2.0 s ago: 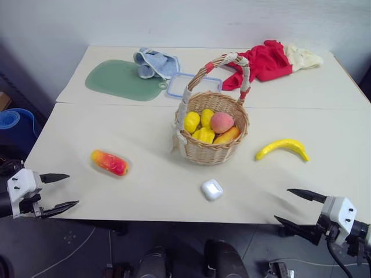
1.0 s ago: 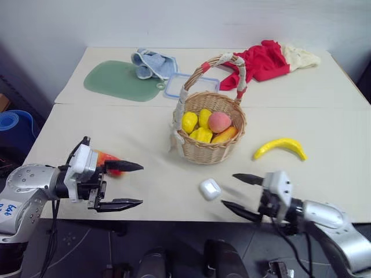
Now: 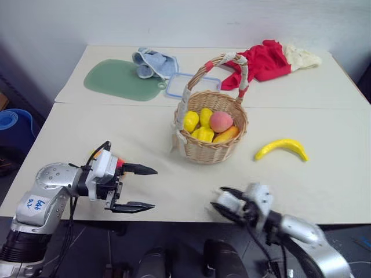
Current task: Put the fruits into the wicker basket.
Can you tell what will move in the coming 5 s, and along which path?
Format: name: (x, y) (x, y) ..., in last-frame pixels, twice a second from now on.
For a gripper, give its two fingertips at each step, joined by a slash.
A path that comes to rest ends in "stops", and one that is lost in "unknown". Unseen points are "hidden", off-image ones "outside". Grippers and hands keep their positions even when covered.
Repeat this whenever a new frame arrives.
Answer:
white earbud case: (228, 203) hidden hidden hidden (347, 176) (344, 169) (345, 168) (350, 171) stops
red-orange mango: (108, 163) (105, 164) (105, 164) (105, 164) (104, 165) (100, 168) (112, 161) (176, 125) (223, 122) (219, 128) (211, 136)
yellow banana: (282, 147) (278, 144) (278, 146) (278, 147) (278, 148) (273, 143) (274, 143) (279, 144) stops
wicker basket: (211, 122) (207, 121) (207, 122) (207, 123) (208, 123) (203, 122) (203, 121) (208, 120) (210, 121) (209, 121) (204, 124)
left gripper: (158, 173)/(155, 206) (176, 152)/(178, 185) (108, 155)/(117, 183) (41, 158)/(55, 180) (52, 163)/(67, 187) (106, 155)/(104, 180) (117, 154)/(116, 172) (176, 118)/(179, 140) (224, 117)/(227, 133) (218, 117)/(222, 137) (170, 123)/(170, 156)
right gripper: (220, 188)/(210, 203) (359, 144)/(359, 151) (310, 148)/(305, 165) (260, 152)/(250, 180) (228, 158)/(214, 192) (221, 166)/(207, 198) (229, 158)/(210, 185) (264, 135)/(237, 156) (287, 126)/(253, 145) (297, 134)/(262, 153) (342, 175)/(307, 189)

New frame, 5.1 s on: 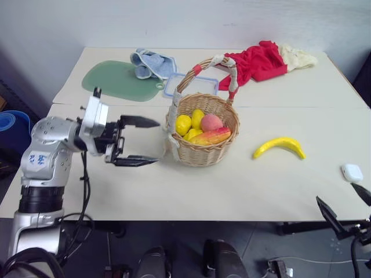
white earbud case: (352, 173) (344, 167) (346, 167) (345, 166) (346, 166) (352, 169) (348, 167) hidden (337, 159) (342, 163) (346, 166)
red-orange mango: (210, 137) (205, 137) (204, 137) (204, 137) (202, 136) (203, 130) (199, 138) (187, 138) (185, 142) (233, 118) (283, 95)
yellow banana: (280, 145) (274, 143) (274, 142) (274, 141) (262, 123) (196, 104) (201, 115) (189, 115) (191, 120) (250, 108) (310, 98)
wicker basket: (203, 124) (197, 125) (197, 124) (197, 123) (195, 123) (197, 123) (197, 123) (183, 123) (183, 127) (243, 112) (304, 98)
left gripper: (161, 125)/(159, 160) (140, 140)/(144, 174) (147, 138)/(152, 172) (149, 132)/(155, 166) (145, 133)/(153, 166) (140, 131)/(150, 160) (139, 131)/(149, 161) (141, 127)/(151, 158) (144, 129)/(154, 158) (156, 132)/(165, 162) (167, 136)/(174, 166)
right gripper: (351, 183)/(317, 196) (340, 149)/(318, 171) (311, 139)/(298, 155) (283, 138)/(278, 146) (275, 122)/(269, 129) (216, 107)/(208, 116) (250, 103)/(238, 123) (226, 92)/(217, 114) (207, 97)/(205, 108) (272, 96)/(269, 101) (337, 96)/(332, 98)

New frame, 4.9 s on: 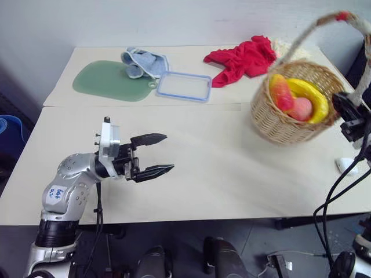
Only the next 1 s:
red-orange mango: (281, 93) (290, 104) (290, 109)
yellow banana: (309, 96) (315, 108) (314, 113)
wicker basket: (303, 96) (308, 109) (307, 114)
left gripper: (168, 136)/(174, 166) (165, 135)/(171, 165) (142, 144)/(148, 172)
right gripper: (336, 94)/(332, 96) (338, 106)/(333, 107) (320, 132)/(312, 151)

